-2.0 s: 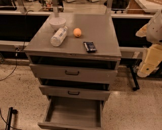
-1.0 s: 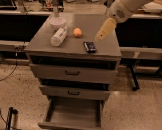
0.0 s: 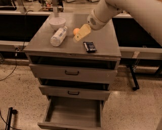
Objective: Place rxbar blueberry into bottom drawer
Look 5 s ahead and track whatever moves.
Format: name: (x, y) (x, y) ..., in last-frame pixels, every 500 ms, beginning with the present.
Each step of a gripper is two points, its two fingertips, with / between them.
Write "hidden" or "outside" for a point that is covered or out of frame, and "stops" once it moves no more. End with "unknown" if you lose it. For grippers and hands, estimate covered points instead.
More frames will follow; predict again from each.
dark blue rxbar blueberry bar: (90, 47) (90, 47) (90, 47) (90, 47) (89, 48) (88, 49) (87, 49) (87, 49) (85, 45) (83, 42) (81, 44)
robot gripper with yellow fingers: (75, 41)/(84, 29) (75, 44)/(83, 33) (75, 47)/(83, 36) (75, 49)/(83, 39) (78, 50)/(85, 41) (80, 50)/(86, 43) (82, 50)/(85, 46) (82, 50)/(84, 46) (81, 46)/(83, 43) (79, 43)/(82, 40) (77, 44)/(80, 42)

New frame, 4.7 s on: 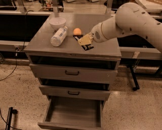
dark blue rxbar blueberry bar: (83, 43) (80, 50) (77, 67) (80, 68) (80, 79) (81, 90) (80, 90) (84, 98) (85, 100) (86, 100) (88, 101)
robot gripper with yellow fingers: (79, 43)/(82, 41) (76, 50)/(79, 46) (73, 68)/(77, 60) (76, 69)/(80, 61) (77, 81)/(80, 73) (78, 91)/(80, 83) (77, 92)/(79, 84) (82, 101)/(84, 93) (83, 103)/(85, 95) (84, 103)/(86, 96) (85, 104)/(87, 97)

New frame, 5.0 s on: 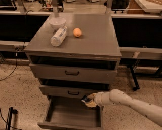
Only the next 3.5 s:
dark blue rxbar blueberry bar: (88, 101) (88, 104) (86, 103) (84, 106) (83, 109) (83, 109) (83, 109) (82, 113)
robot gripper with yellow fingers: (85, 104)/(87, 97) (85, 107)/(88, 100) (83, 105)/(85, 99) (82, 109)/(83, 103) (80, 112)/(82, 106) (80, 112)/(82, 106) (80, 112)/(82, 105) (79, 114)/(82, 104)

